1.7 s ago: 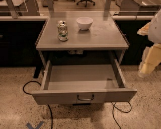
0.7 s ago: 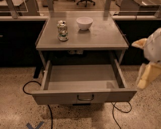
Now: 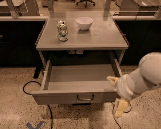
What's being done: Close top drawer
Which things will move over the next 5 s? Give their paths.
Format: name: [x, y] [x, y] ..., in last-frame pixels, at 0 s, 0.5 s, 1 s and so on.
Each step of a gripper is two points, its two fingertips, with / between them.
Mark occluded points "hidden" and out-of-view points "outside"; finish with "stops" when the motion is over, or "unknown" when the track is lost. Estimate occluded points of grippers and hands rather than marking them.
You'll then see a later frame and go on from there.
robot gripper with yellow fingers: [107, 78]/[116, 117] [104, 87]/[114, 126] [107, 90]/[119, 128] [111, 90]/[125, 128] [109, 89]/[123, 128] [106, 90]/[119, 128] [103, 90]/[115, 127] [104, 84]/[117, 124] [106, 80]/[123, 128] [107, 82]/[125, 128] [112, 88]/[131, 128]

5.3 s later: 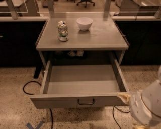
grey top drawer: [84, 84] [84, 84] [84, 84] [84, 84] [84, 84] [84, 82] [84, 76] [83, 72] [83, 70] stops
robot gripper with yellow fingers: [117, 95]/[136, 128] [117, 103]/[132, 128] [114, 103]/[125, 128] [110, 100]/[118, 128] [108, 99]/[115, 128] [106, 96]/[110, 122] [103, 85]/[104, 108] [101, 76]/[100, 97] [101, 71]/[98, 92] [101, 75]/[98, 94] [99, 73]/[96, 87]

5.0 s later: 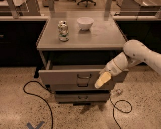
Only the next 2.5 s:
grey top drawer: [83, 70] [83, 66] [83, 64] [83, 64] stops
robot gripper with yellow fingers: [99, 73]/[96, 87] [100, 68]/[95, 84] [99, 64]/[93, 78] [97, 63]/[92, 74] [97, 62]/[91, 72] [97, 61]/[91, 71]

